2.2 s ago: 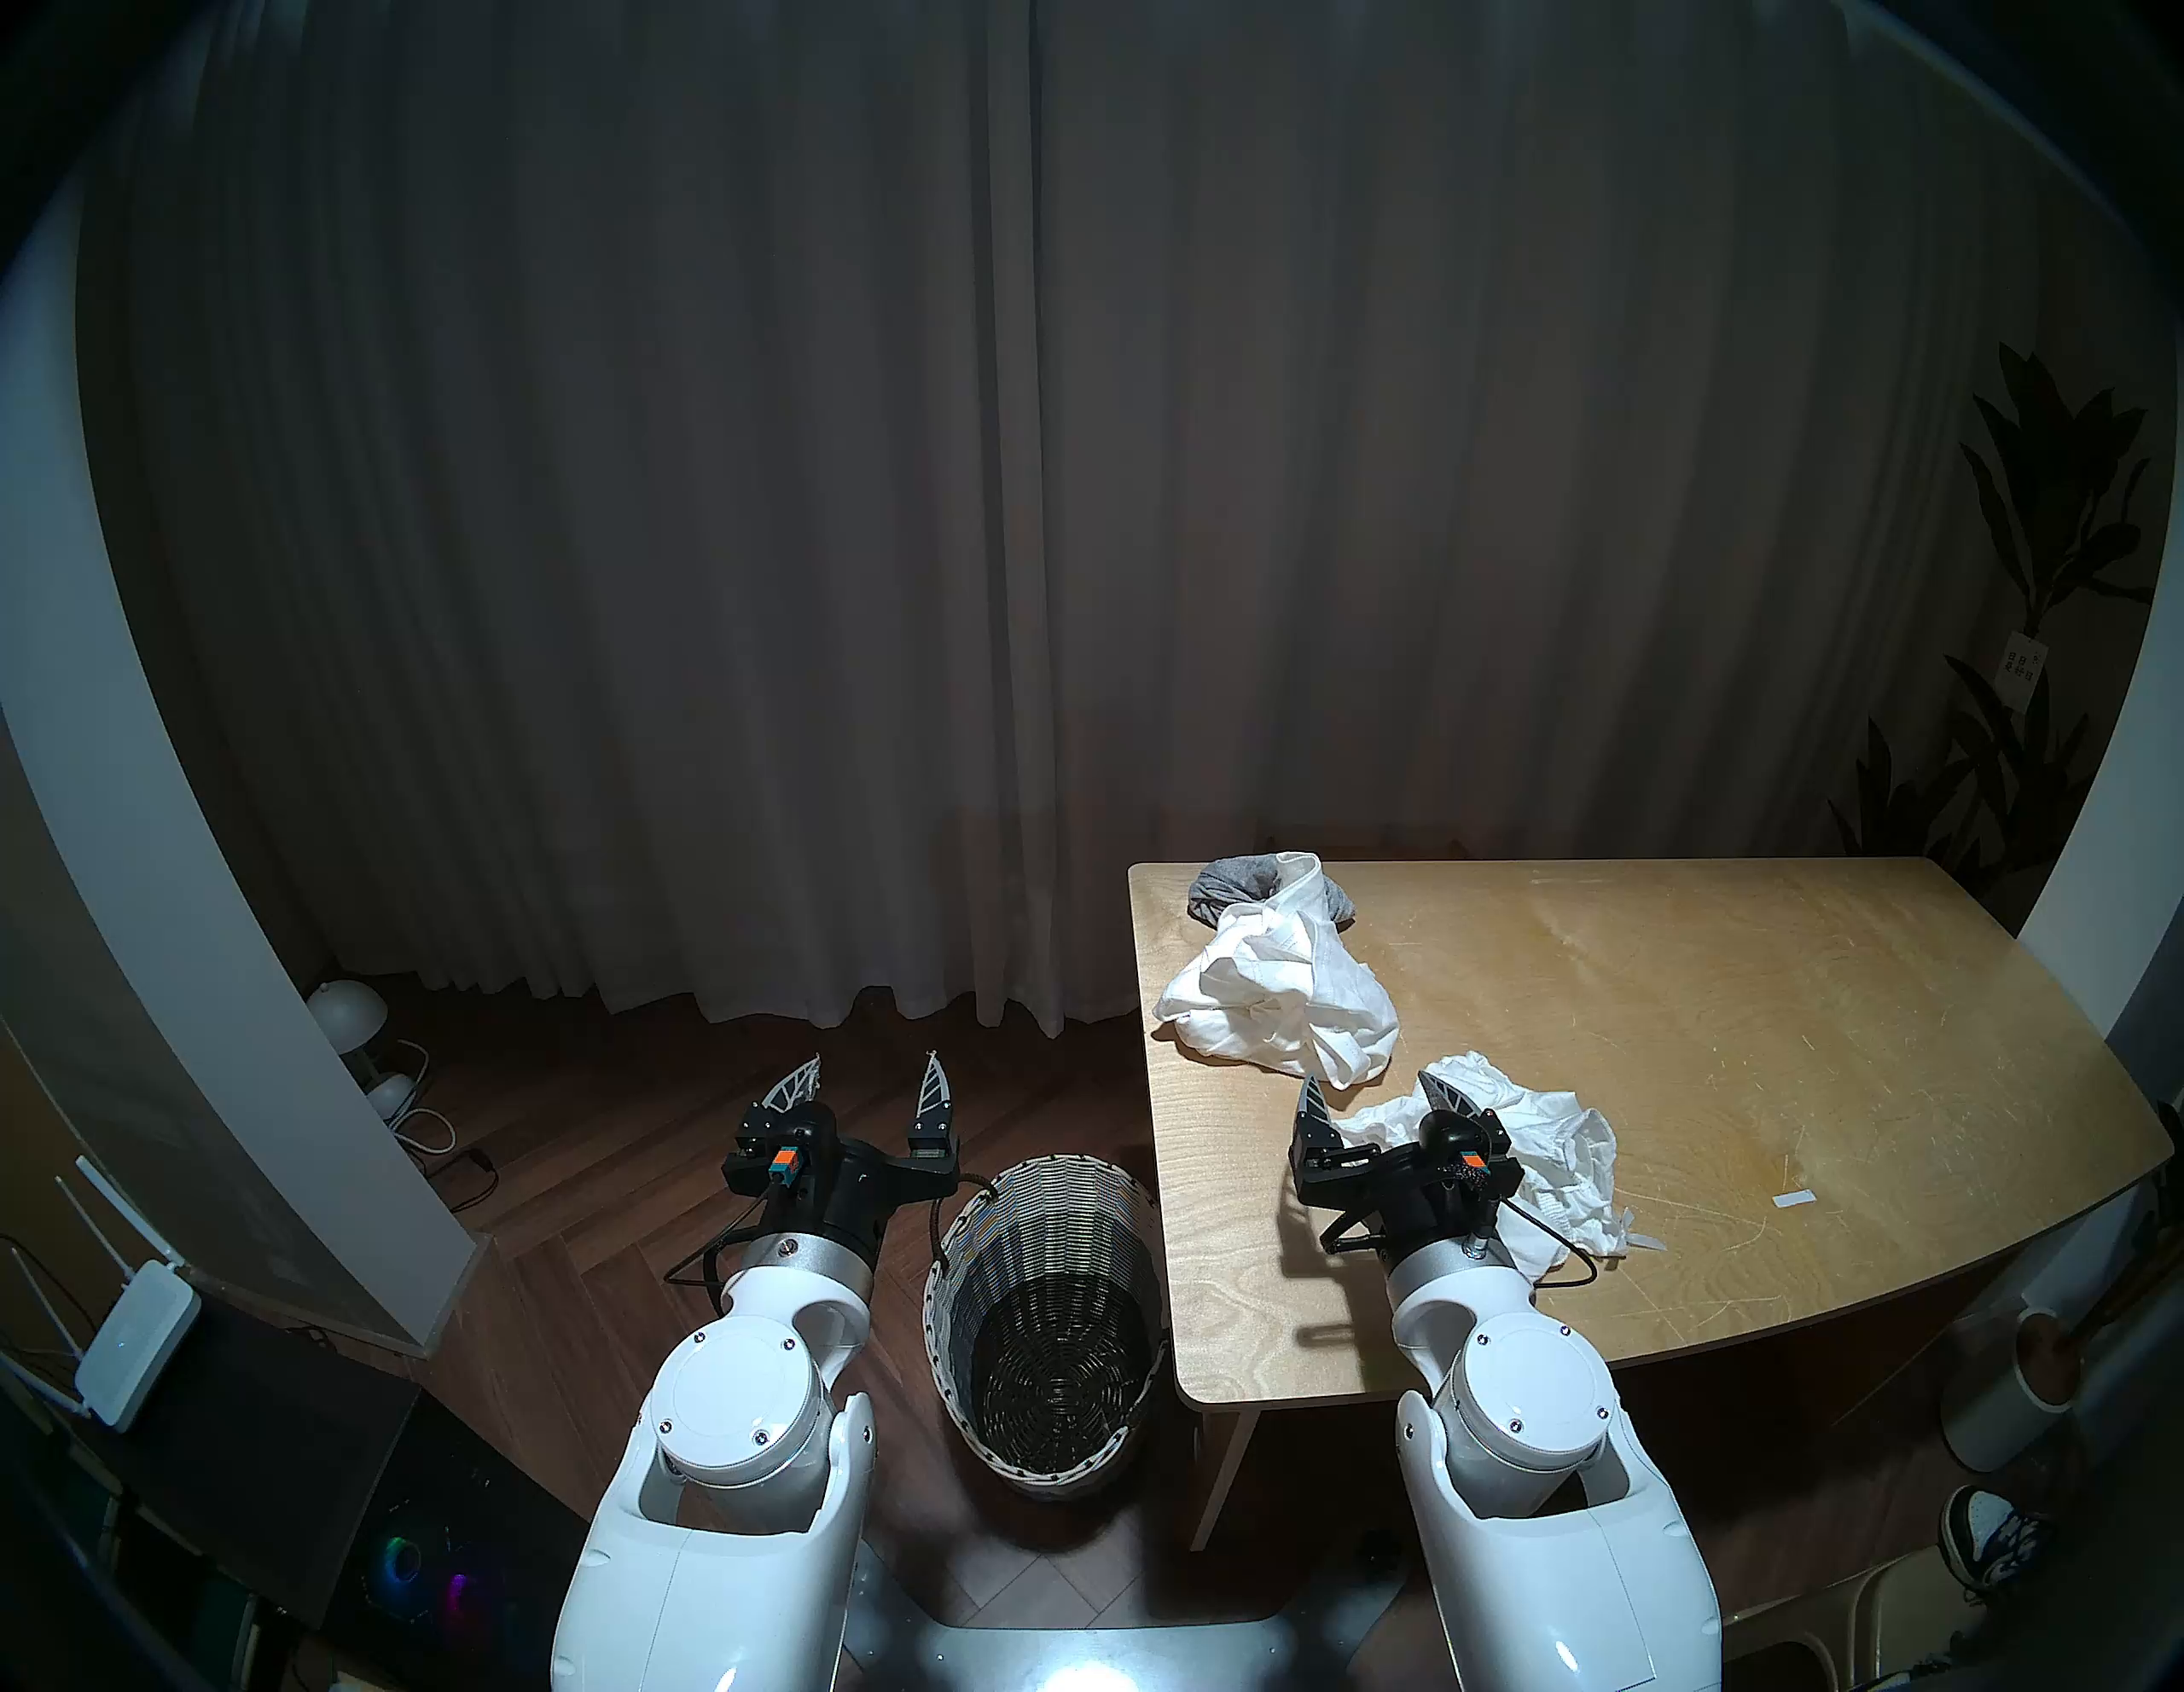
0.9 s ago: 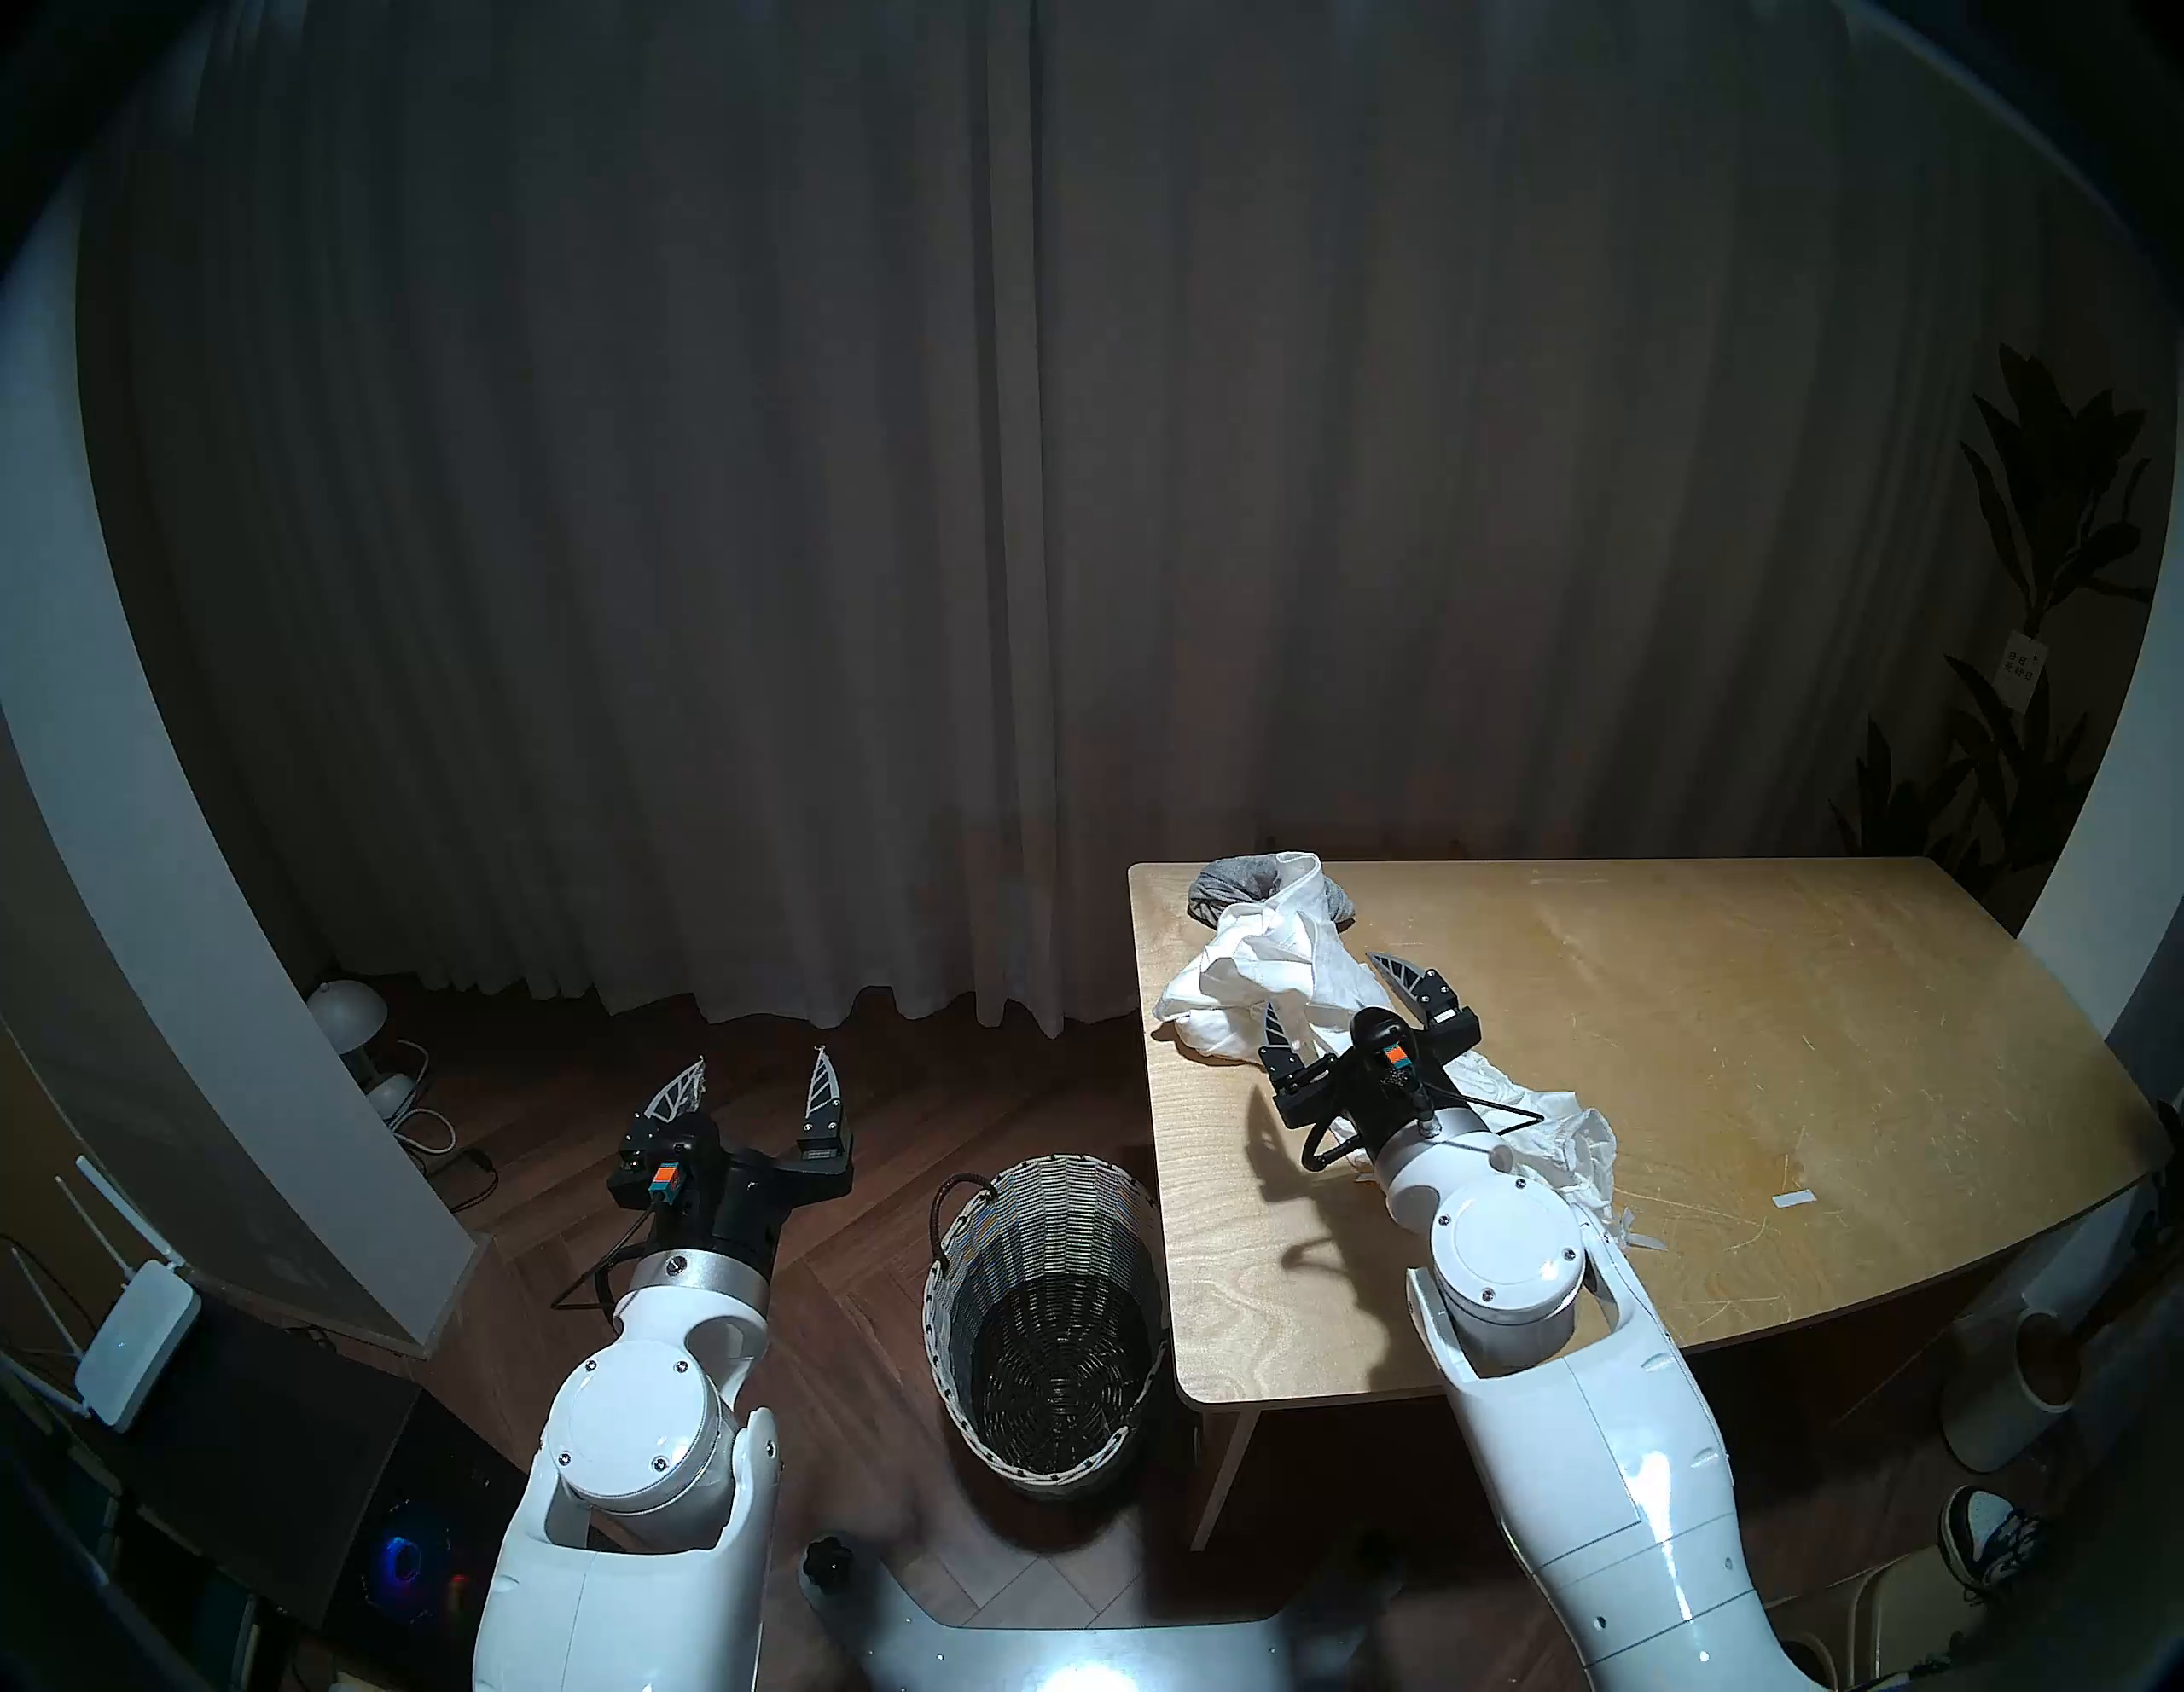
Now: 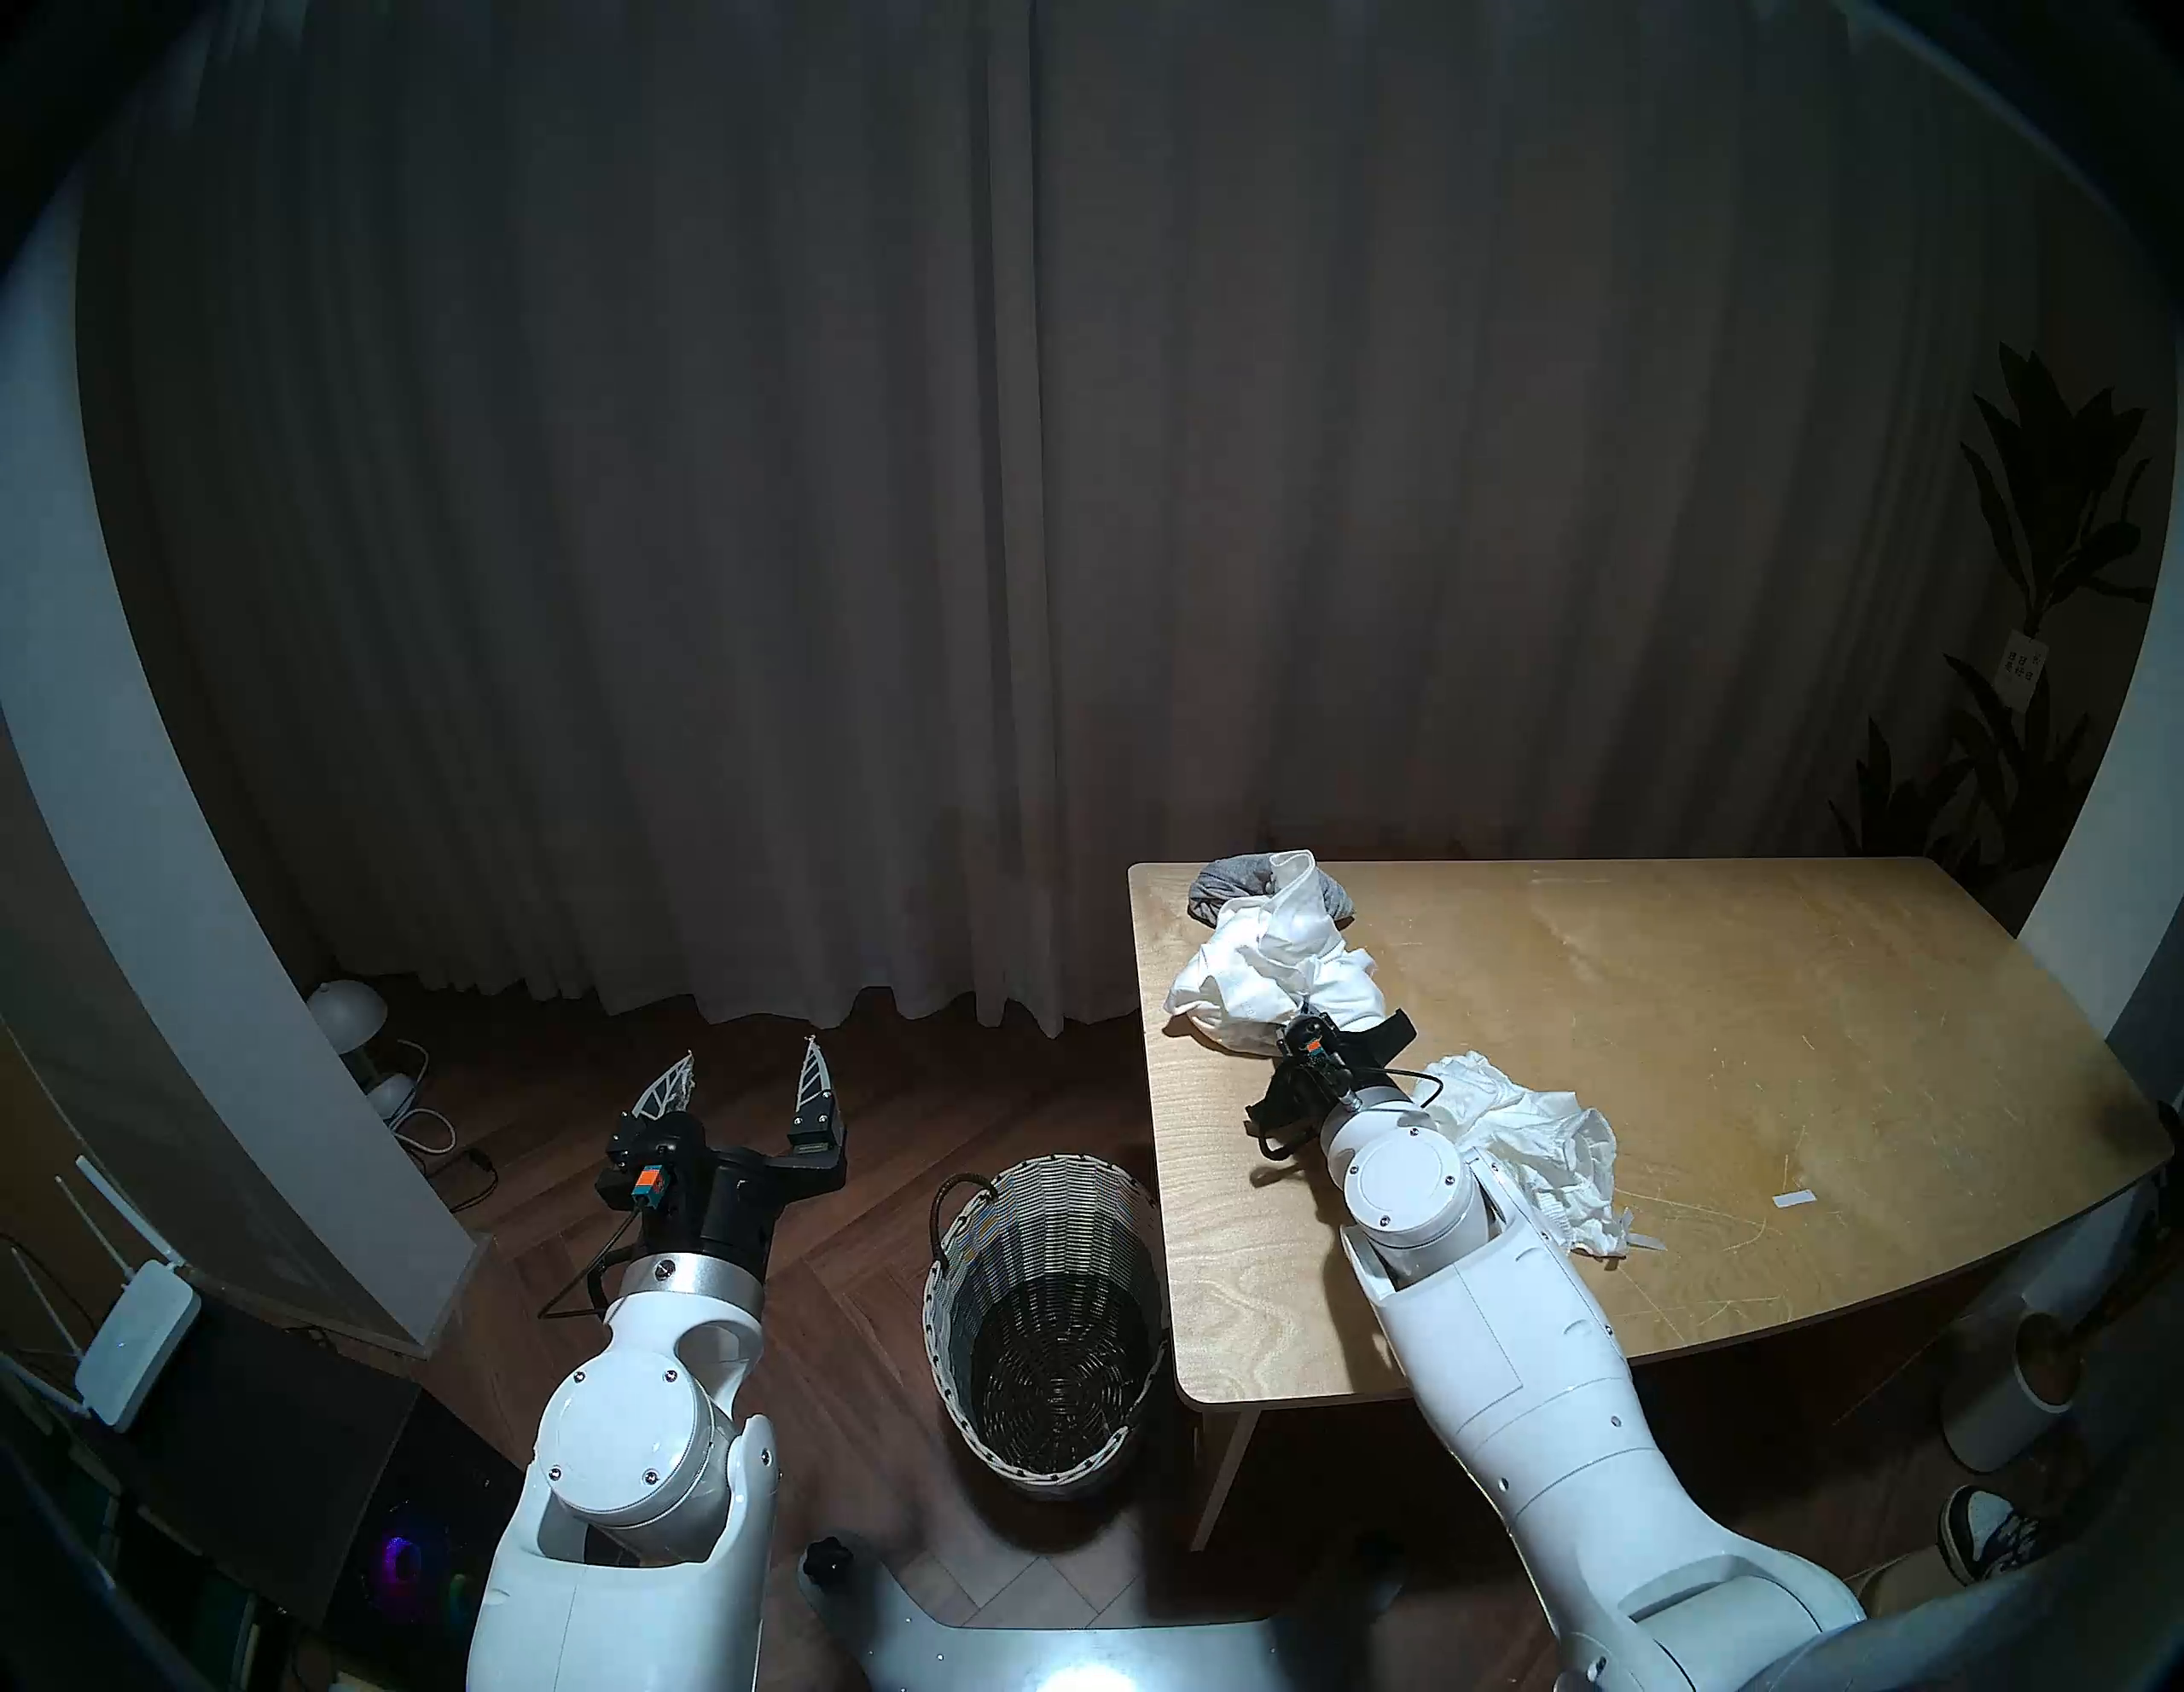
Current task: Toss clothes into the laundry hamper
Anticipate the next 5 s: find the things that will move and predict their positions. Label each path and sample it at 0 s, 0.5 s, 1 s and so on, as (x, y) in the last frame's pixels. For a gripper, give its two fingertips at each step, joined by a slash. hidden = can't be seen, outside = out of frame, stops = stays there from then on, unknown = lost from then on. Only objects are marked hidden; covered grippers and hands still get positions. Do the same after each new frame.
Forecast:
white shirt: (1276, 965) (1157, 925) (1037, 884) (986, 1078) (988, 1153) (1024, 1146) (1061, 1139) (1031, 1155) stops
robot's left gripper: (699, 1060)/(809, 1050) (686, 1064)/(797, 1051) (685, 1063)/(797, 1050) (613, 1093)/(727, 1076) (519, 1139)/(635, 1115) (490, 1174)/(605, 1143) (494, 1181)/(607, 1150) (492, 1182)/(605, 1151) (481, 1170)/(594, 1137) (511, 1160)/(623, 1130) (485, 1172)/(596, 1140)
robot's right gripper: (1307, 994)/(1261, 1023) (1173, 900)/(1168, 902) (1041, 786)/(1036, 789) (1003, 827)/(997, 830) (972, 1050)/(967, 1052) (1021, 1114)/(1018, 1117) (1029, 1062)/(1026, 1064) (1055, 1009)/(1052, 1011) (1015, 999)/(1012, 1002) (1074, 1008)/(1070, 1011) (1015, 1022)/(1012, 1025)

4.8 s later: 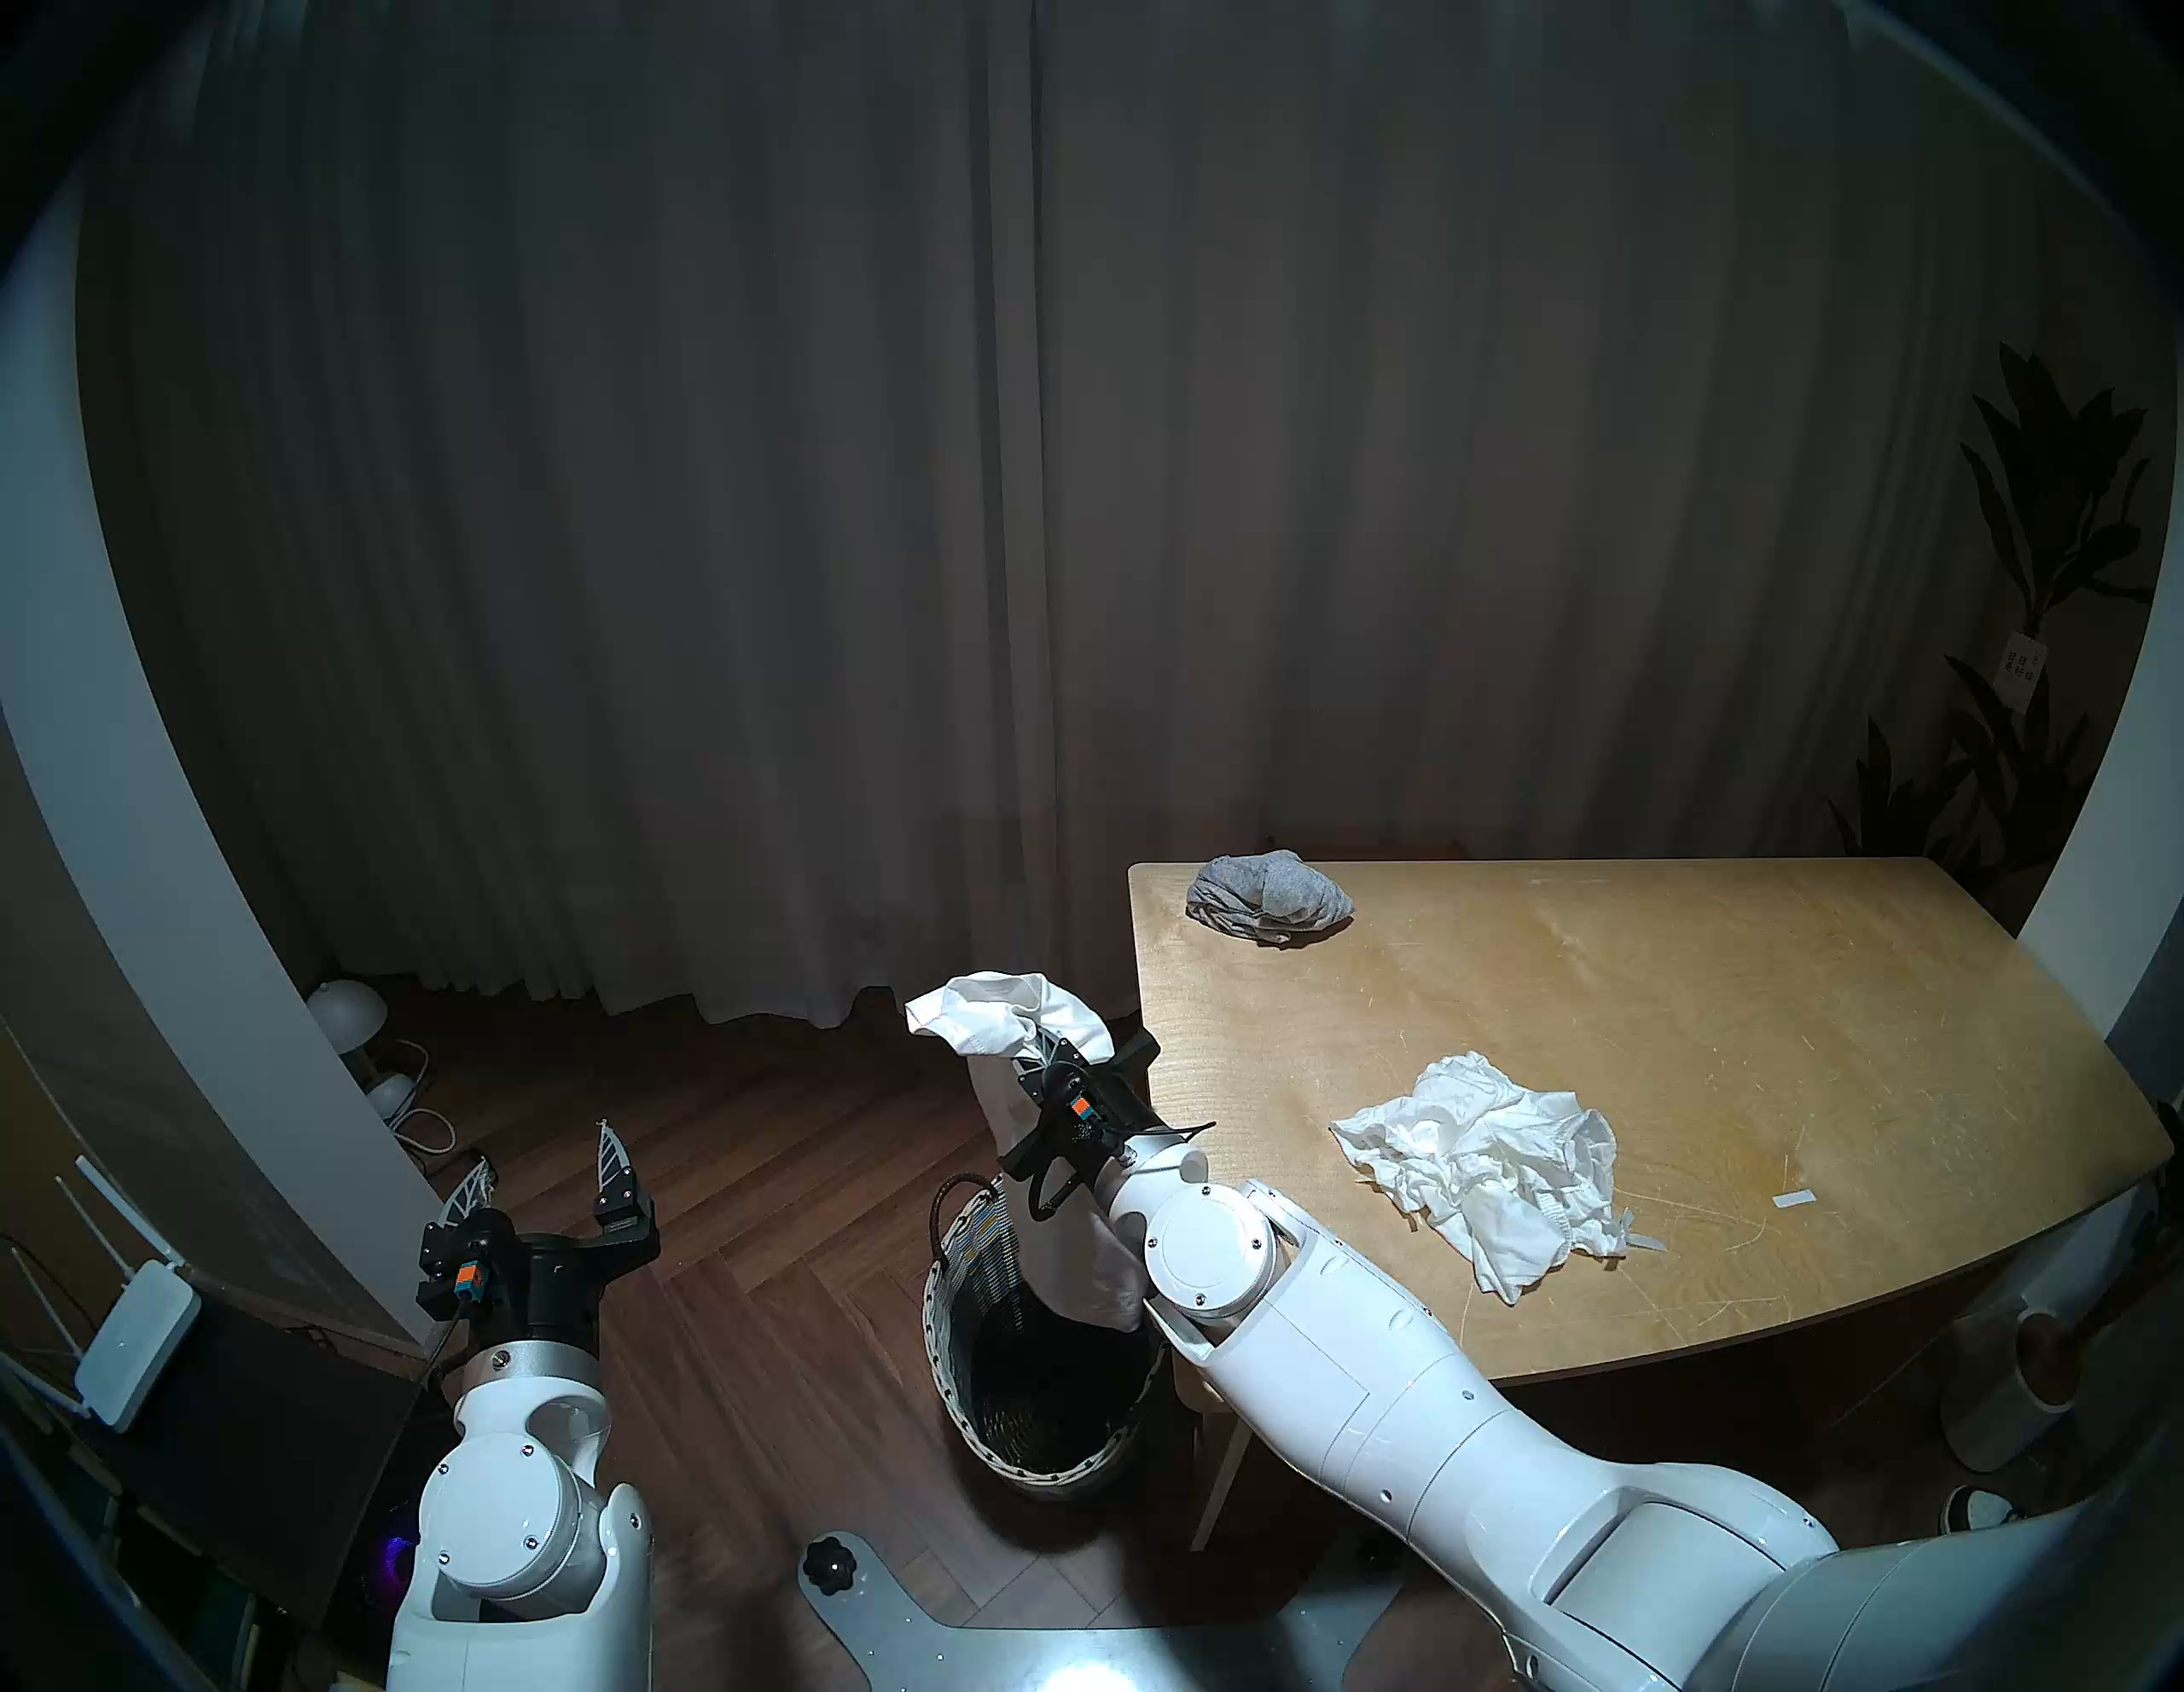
white shirt: (1054, 1143) (986, 1194) (1035, 1162) (988, 1190) (1017, 1153) (1020, 1180) (1007, 1139) (1014, 1142) (1034, 1226) (1059, 1348) (1061, 1382)
robot's right gripper: (1012, 1028)/(1008, 1031) (1041, 1026)/(1038, 1029) (997, 1038)/(994, 1041) (1029, 1031)/(1026, 1034) (1016, 1020)/(1013, 1023) (1020, 1011)/(1017, 1014) (1002, 993)/(998, 995) (1011, 1001)/(1007, 1003) (1035, 997)/(1031, 999) (1094, 969)/(1013, 1013) (1059, 935)/(974, 982)

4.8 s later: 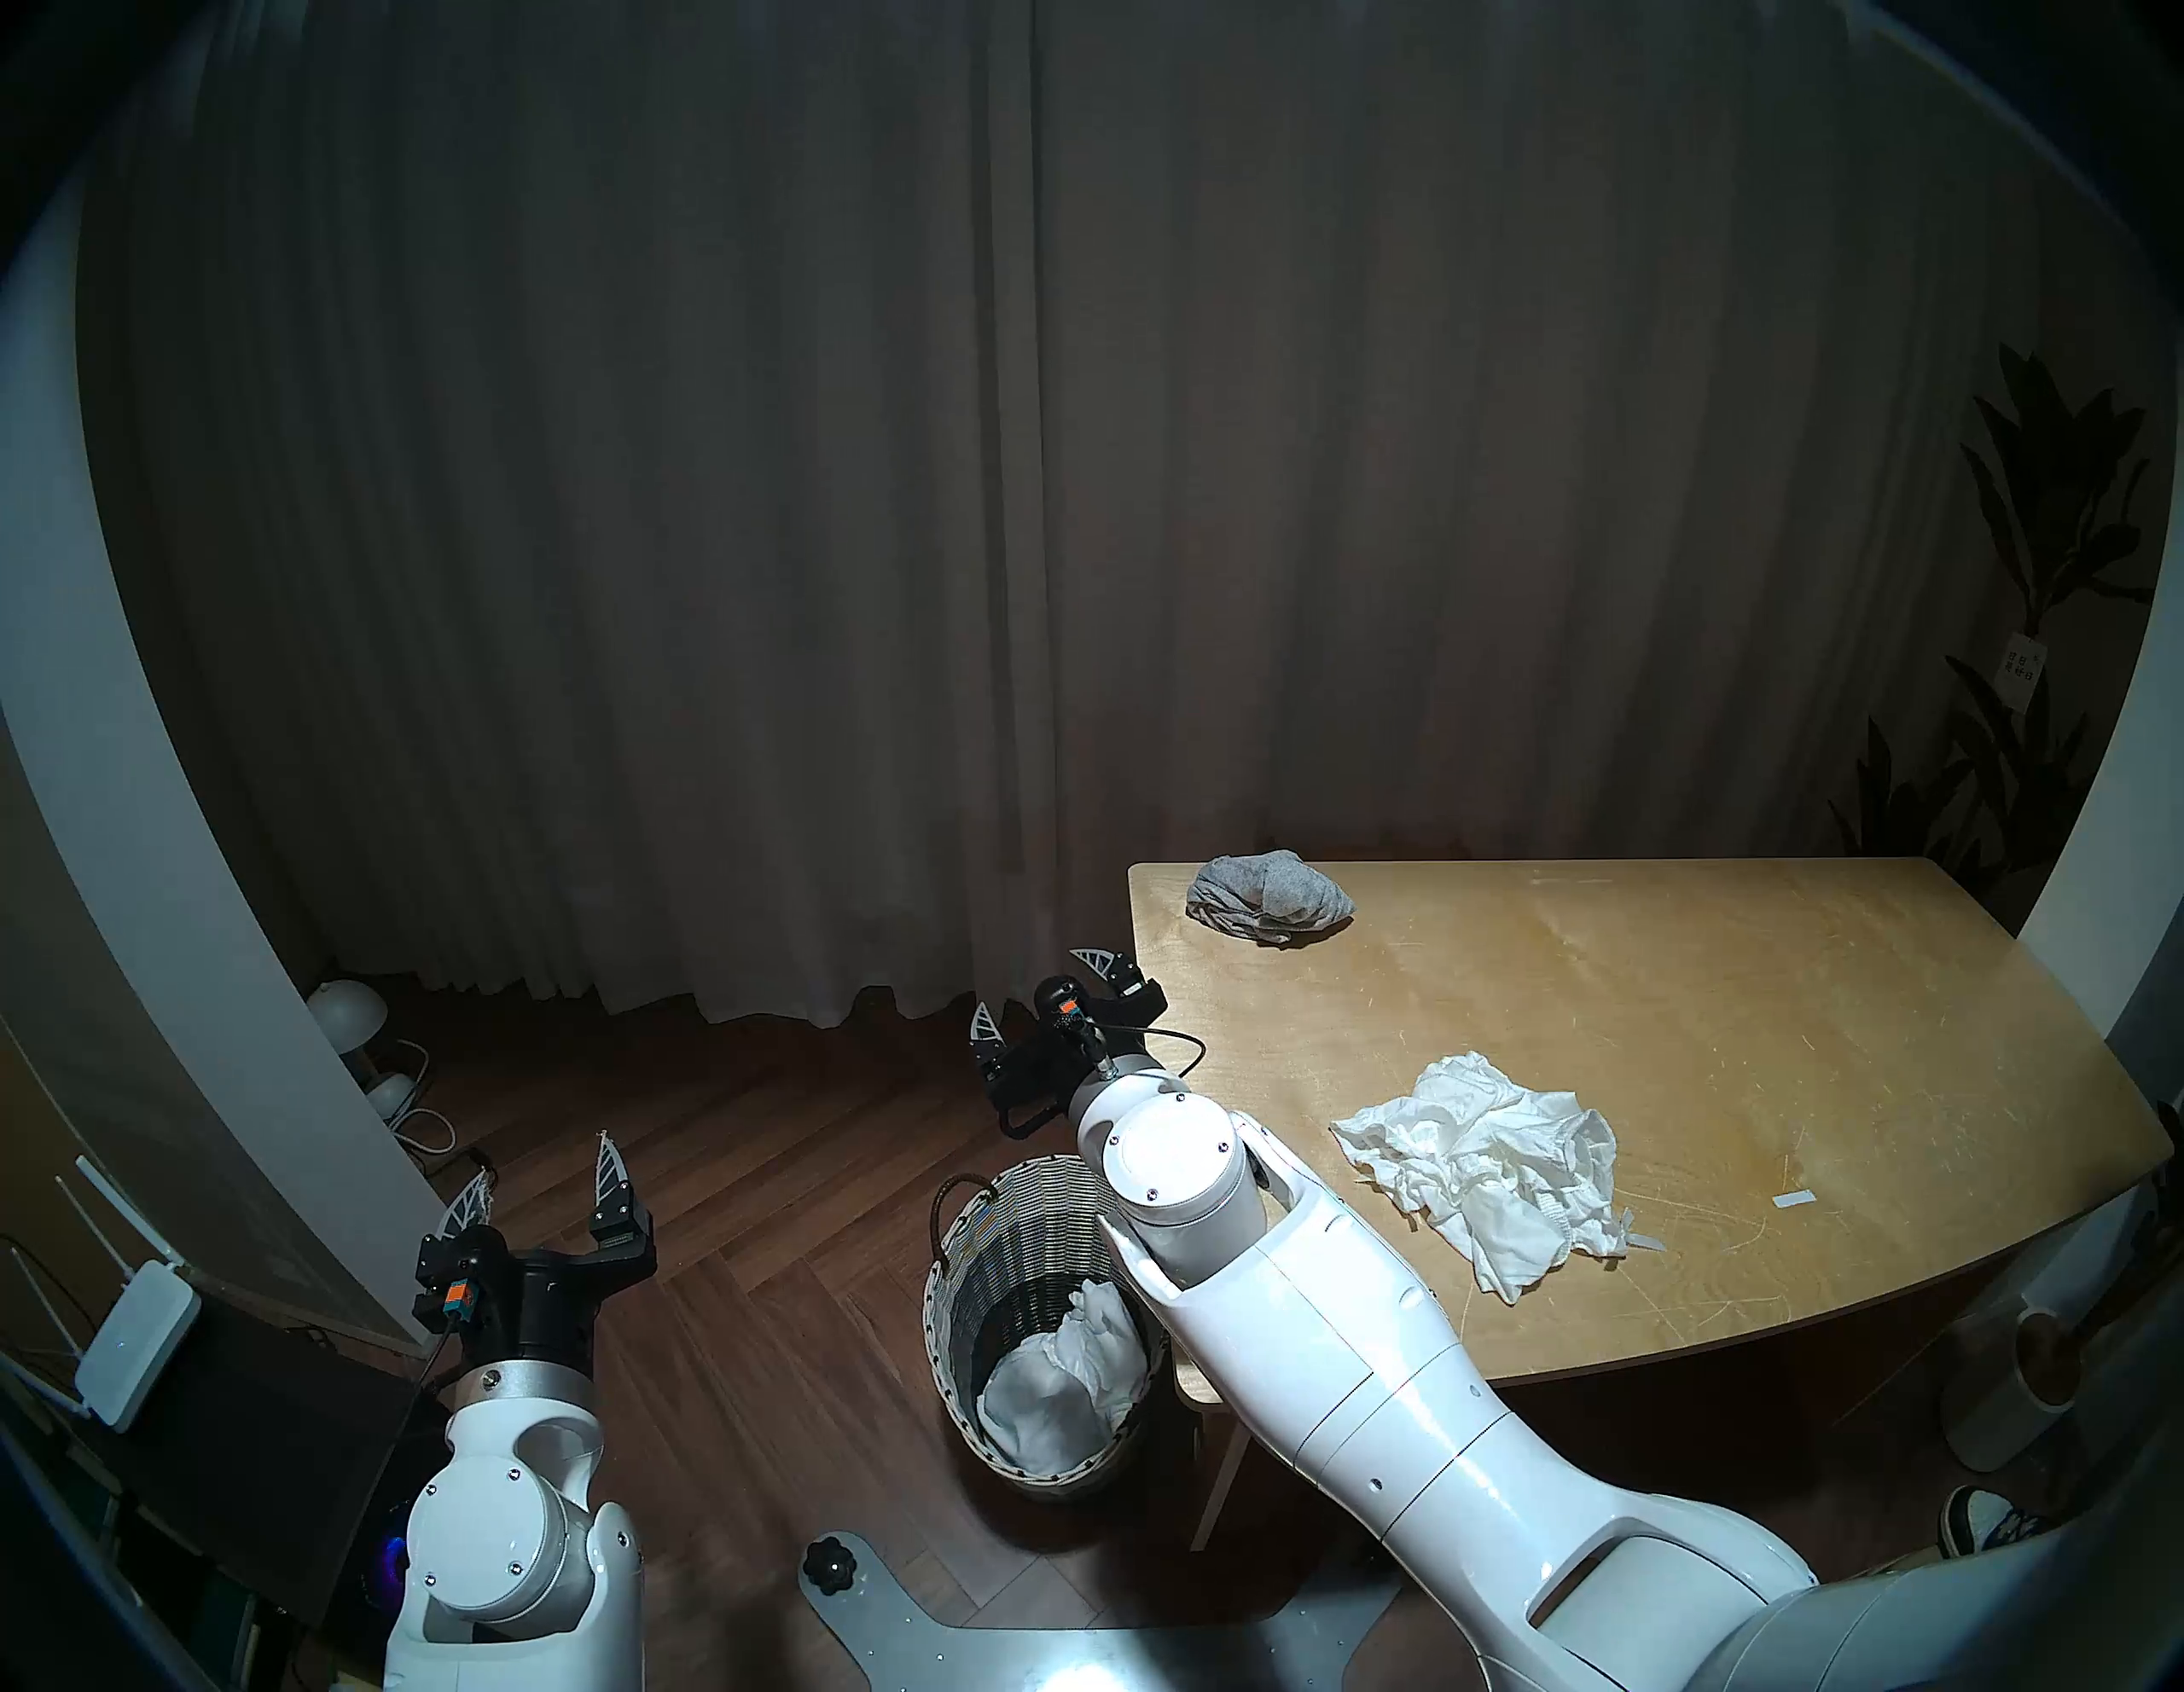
robot's left gripper: (491, 1176)/(602, 1145) (468, 1198)/(580, 1164) (486, 1195)/(601, 1164) (525, 1155)/(643, 1127) (599, 1114)/(717, 1091) (679, 1083)/(800, 1065) (827, 970)/(951, 982) (919, 913)/(1035, 947) (926, 937)/(1027, 972) (989, 907)/(1085, 946) (1128, 893)/(1216, 945)
robot's right gripper: (1064, 957)/(982, 1004) (1082, 918)/(991, 956) (1136, 873)/(1041, 900) (1303, 788)/(1204, 792) (1435, 801)/(1339, 796) (1506, 823)/(1414, 812) (1625, 823)/(1535, 806) (1691, 871)/(1602, 851) (1696, 887)/(1609, 867) stops

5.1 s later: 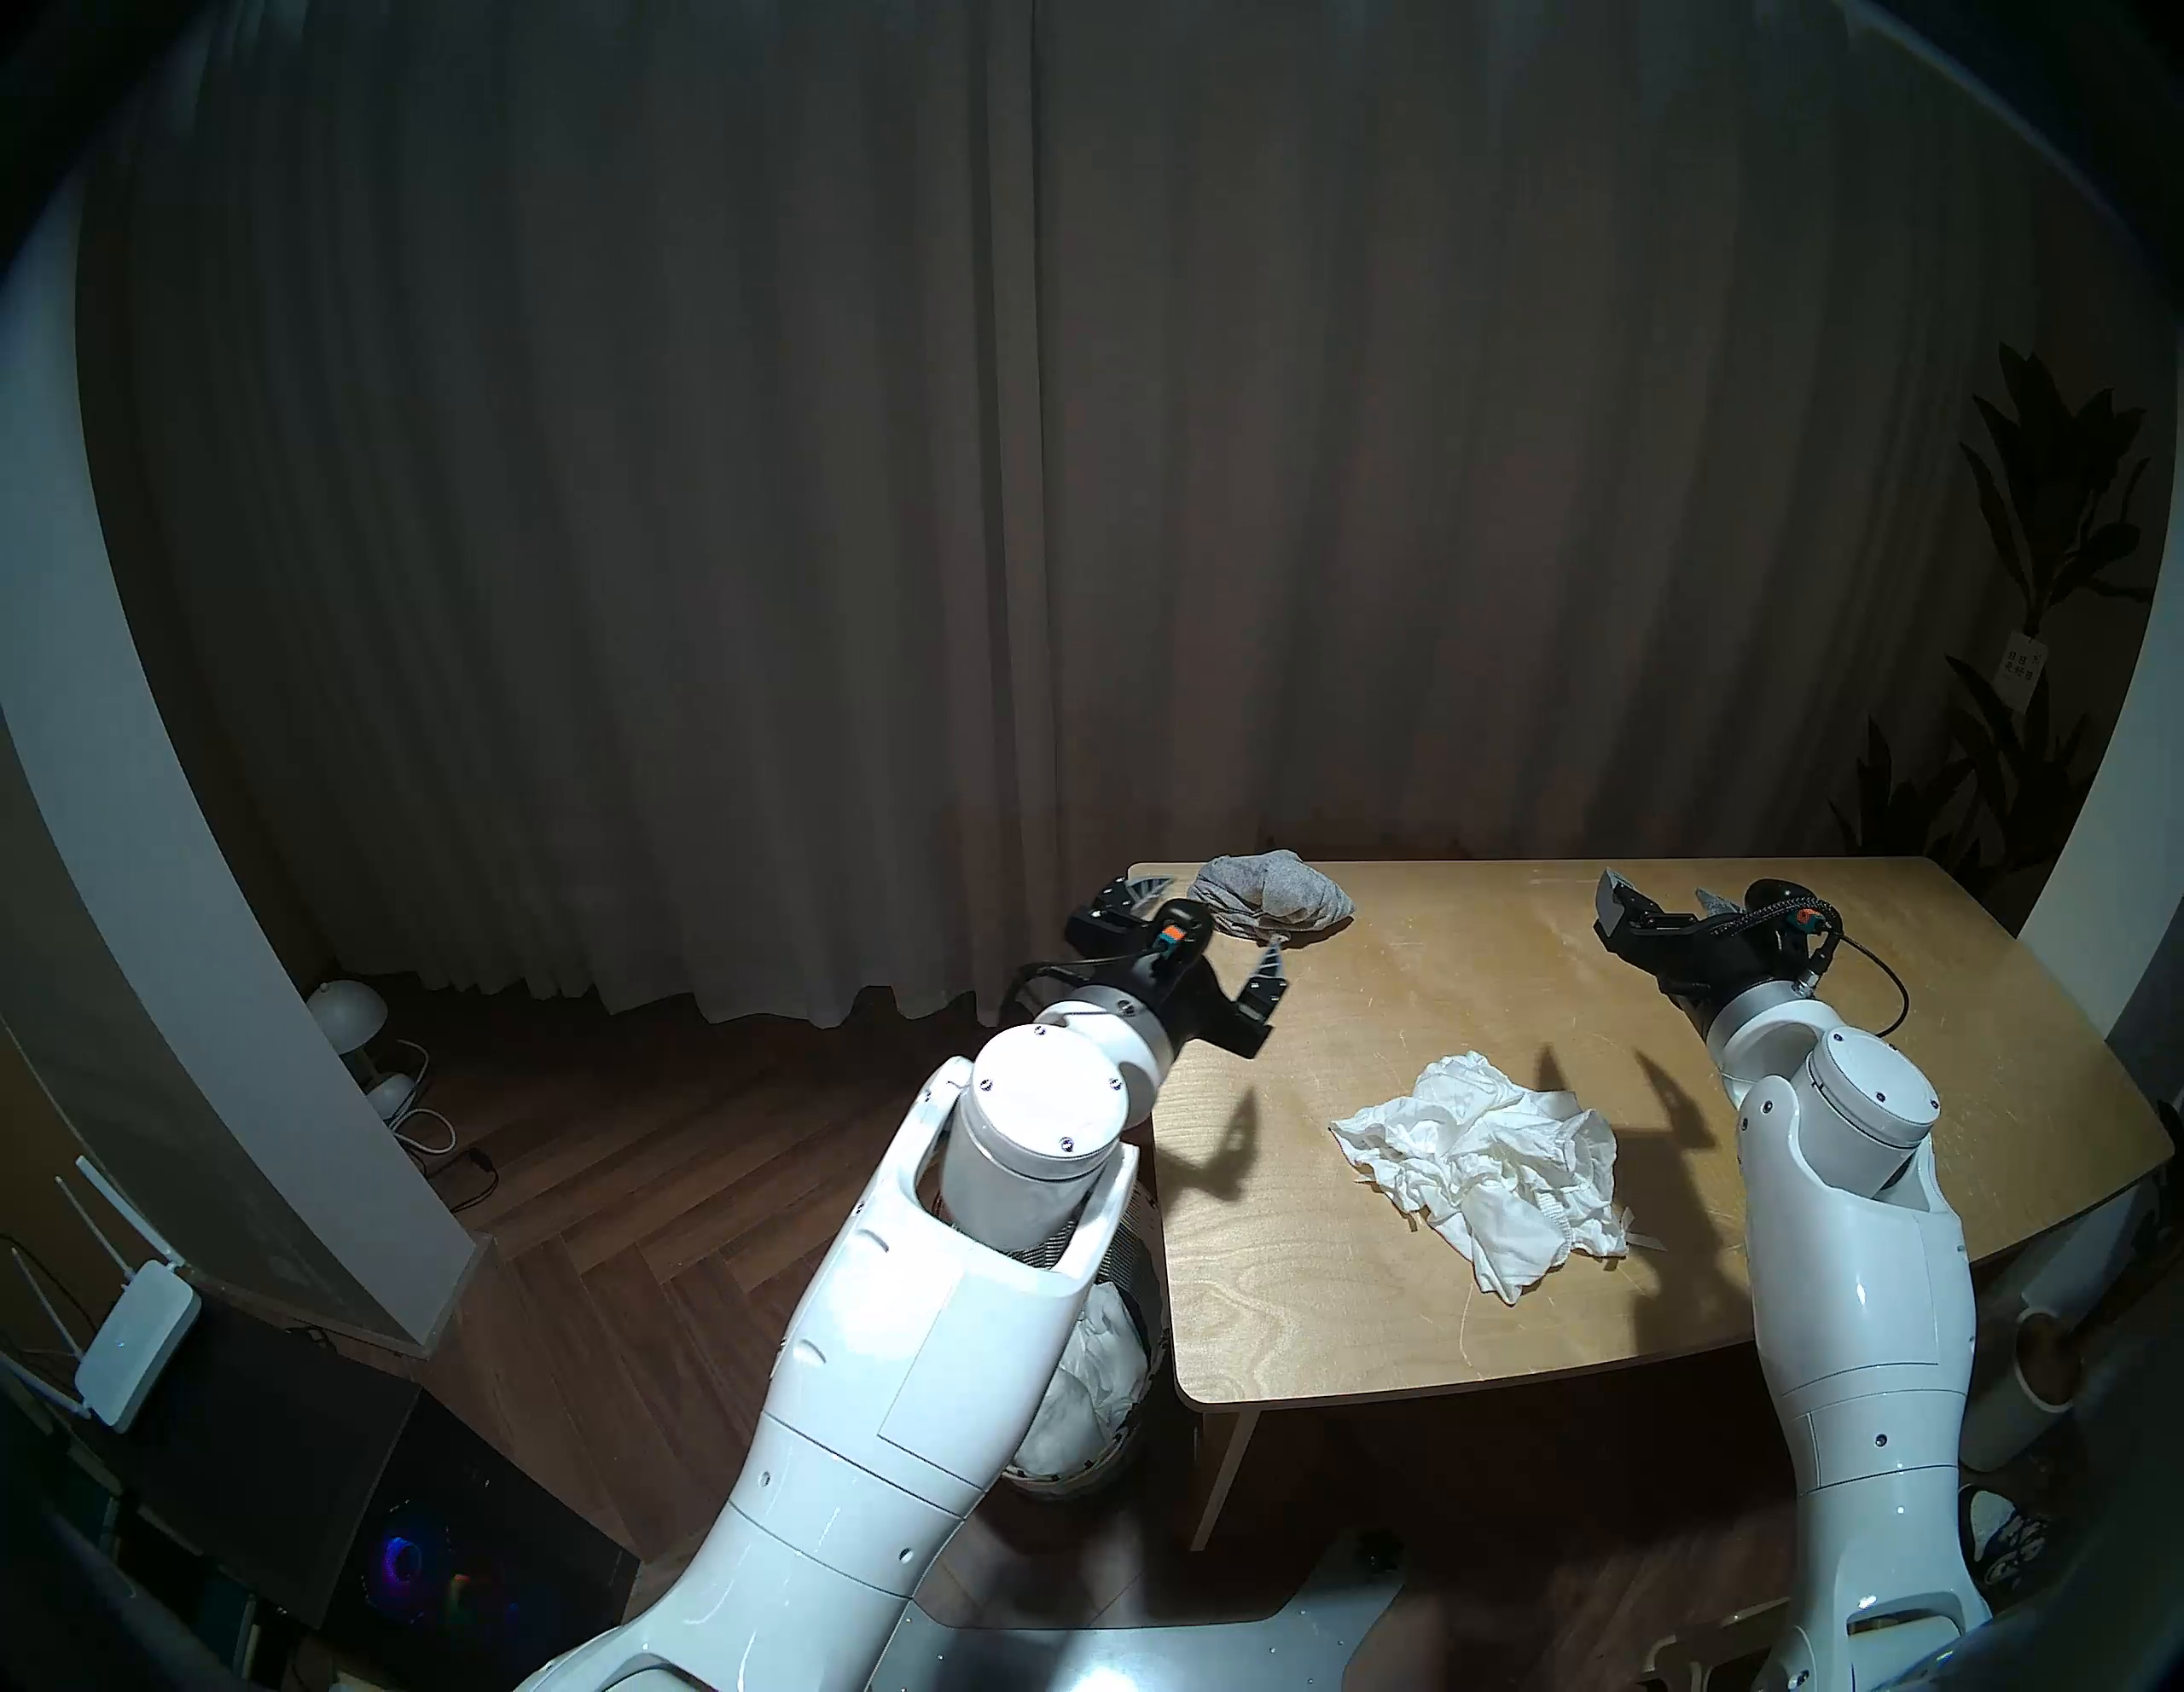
crumpled white garment: (1491, 1170) (1491, 1170) (1491, 1170) (1491, 1170) (1512, 1180) (1501, 1139) (1216, 877) (1019, 854) (962, 998) (930, 1098) (962, 1149)
robot's left gripper: (1182, 886)/(1271, 942) (1405, 964)/(1490, 1035) (1453, 1045)/(1533, 1111) (1443, 1060)/(1520, 1124) (1480, 1137)/(1550, 1211) (1465, 1006)/(1468, 1007) (1212, 734)/(1215, 735) (983, 692)/(986, 692) (906, 866)/(908, 866) (891, 1021)/(893, 1021) (953, 1058)/(955, 1058)

